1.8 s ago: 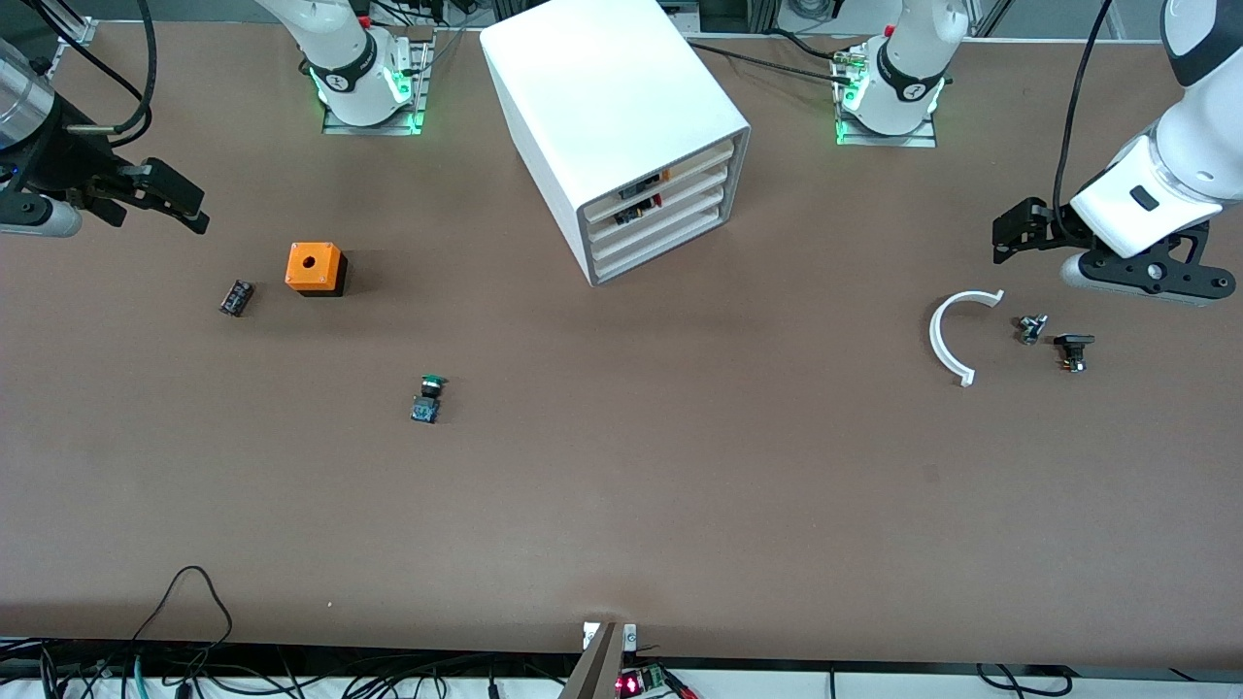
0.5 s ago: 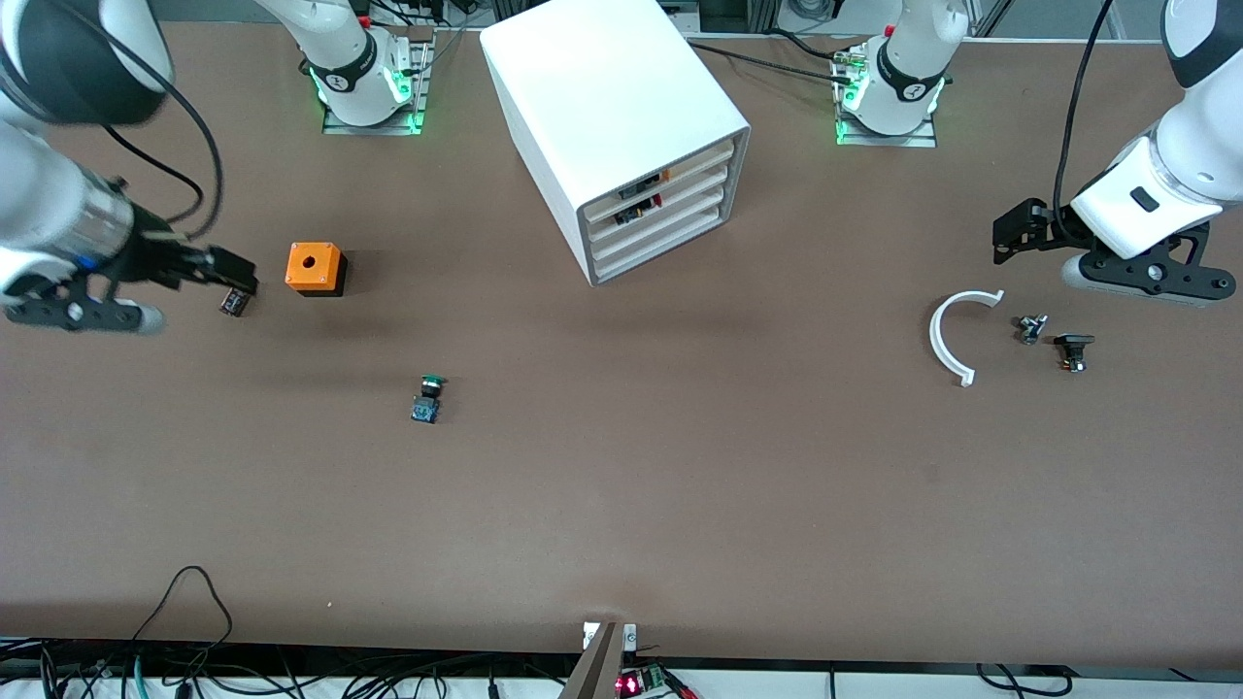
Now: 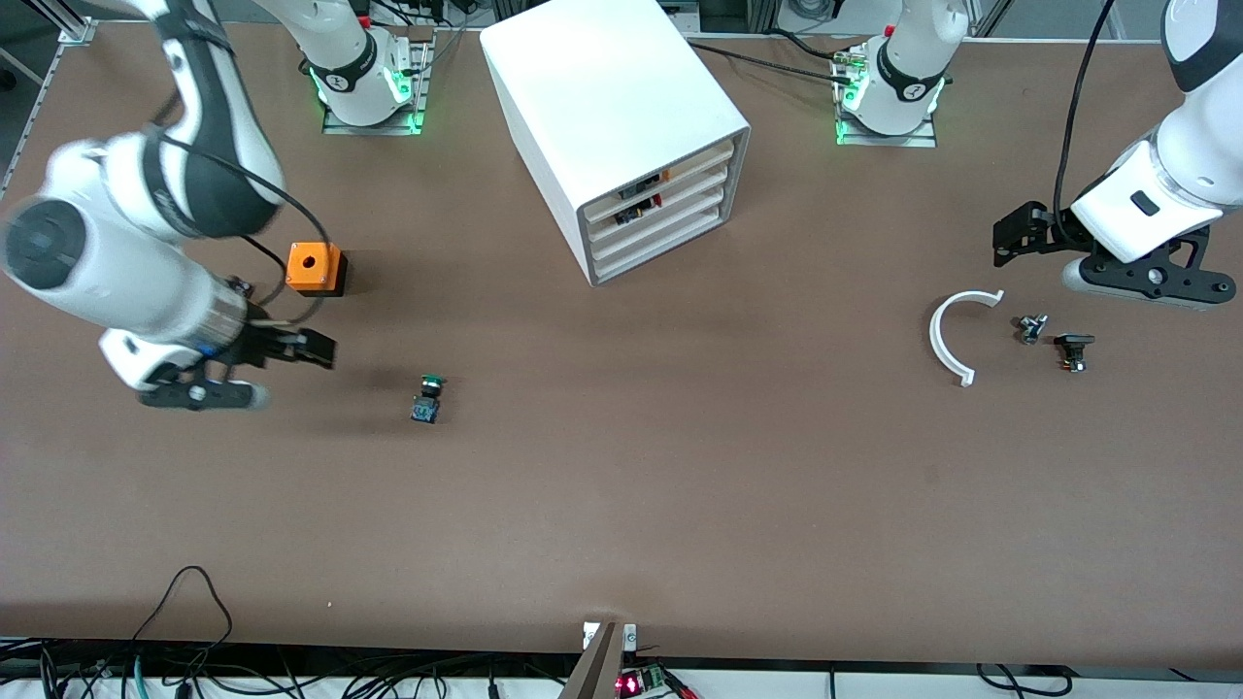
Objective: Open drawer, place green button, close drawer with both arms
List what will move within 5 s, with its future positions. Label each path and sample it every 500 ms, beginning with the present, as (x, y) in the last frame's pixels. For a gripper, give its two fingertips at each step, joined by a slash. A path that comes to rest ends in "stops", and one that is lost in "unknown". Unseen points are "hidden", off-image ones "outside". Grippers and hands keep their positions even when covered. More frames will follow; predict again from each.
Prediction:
green button: (427, 400) (427, 400) (427, 400) (427, 400) (427, 400) (426, 402) (413, 403) (388, 382) (374, 359) (382, 340) (427, 327)
robot's left gripper: (999, 259)/(1076, 271) (999, 260)/(1076, 272) (1000, 260)/(1078, 272) (999, 262)/(1076, 274) (946, 219)/(1010, 234) (870, 234)/(907, 262) (792, 273)/(811, 304) (720, 243)/(732, 273) (699, 228)/(707, 255) (680, 220)/(683, 237) (667, 210)/(668, 219)
robot's right gripper: (267, 363)/(330, 364) (334, 393)/(390, 393) (376, 413)/(428, 413) (392, 413)/(441, 415) (396, 413)/(439, 415) (412, 414)/(434, 415) (396, 422)/(419, 423) (368, 401)/(393, 403) (345, 371)/(372, 376) (355, 355)/(381, 364) (399, 337)/(423, 351)

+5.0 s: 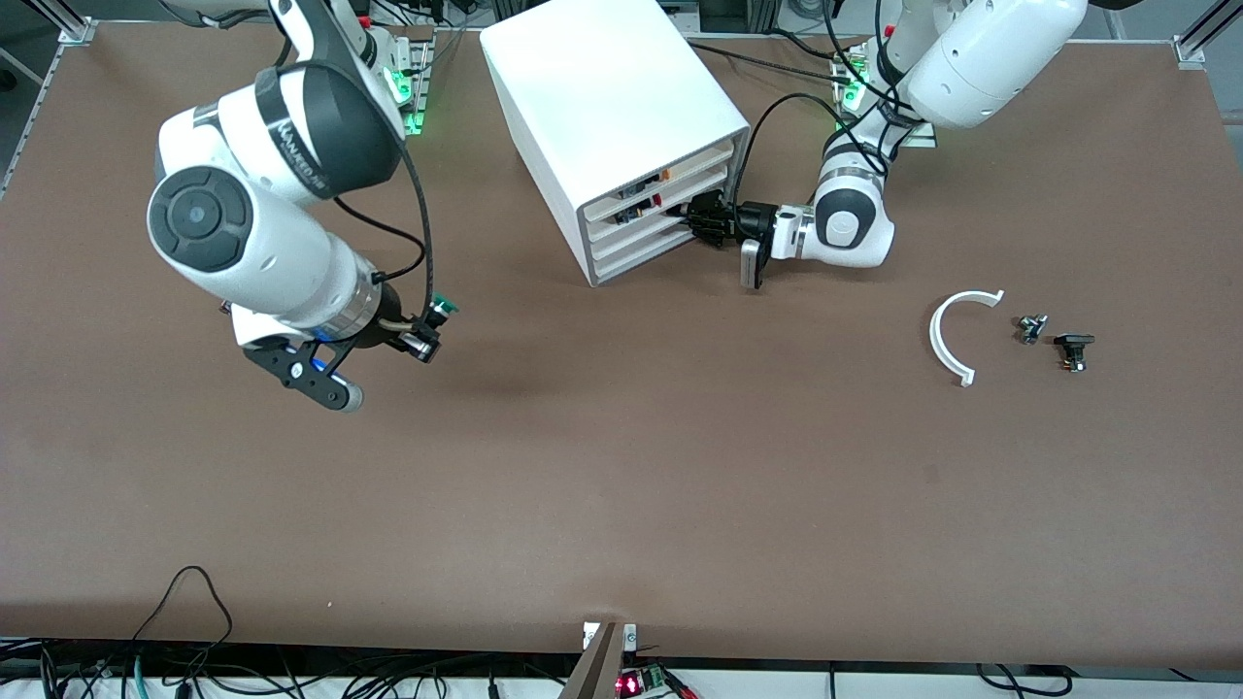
green button: (431, 326) (503, 322) (577, 317) (649, 312) (664, 306) (678, 299) (691, 293) (691, 293) (691, 293) (687, 287) (664, 253)
white drawer: (631, 181) (636, 188) (656, 217) (676, 245) (676, 245) (676, 245) (676, 245) (676, 245) (675, 244) (671, 238) (649, 205)
robot's left gripper: (667, 211)/(668, 218) (678, 228)/(678, 231) (708, 272)/(708, 275) (719, 287)/(723, 301) (743, 297)/(752, 322) (793, 307)/(807, 332) (851, 297)/(889, 312) (803, 321)/(855, 313) (723, 330)/(770, 313) (696, 310)/(742, 294) (667, 277)/(714, 265)
robot's right gripper: (402, 335)/(426, 350) (474, 325)/(493, 345) (560, 322)/(574, 344) (623, 315)/(636, 337) (670, 296)/(682, 315) (671, 285)/(683, 303) (644, 291)/(676, 330) (542, 338)/(590, 372) (396, 361)/(454, 383) (249, 341)/(315, 346) (178, 278)/(245, 285)

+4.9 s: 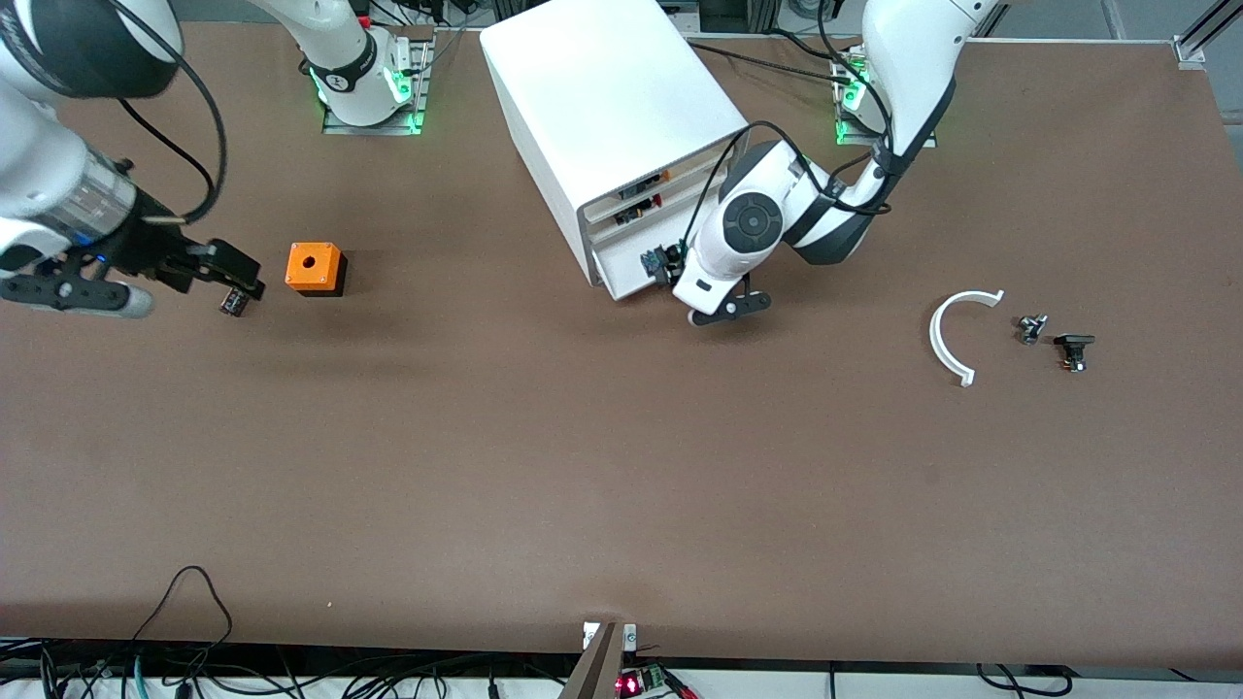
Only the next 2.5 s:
green button: (666, 256) (655, 240) (645, 225) stops
white drawer: (651, 208) (640, 193) (631, 181) stops
robot's left gripper: (671, 282)/(718, 269) (652, 260)/(698, 248) (641, 248)/(688, 237) (666, 266)/(715, 252) (785, 293)/(847, 294) (914, 309)/(984, 332)
robot's right gripper: (191, 288)/(257, 294) (160, 241)/(229, 249) (151, 230)/(223, 237) (140, 232)/(215, 238) (129, 234)/(205, 240) (130, 240)/(206, 247)

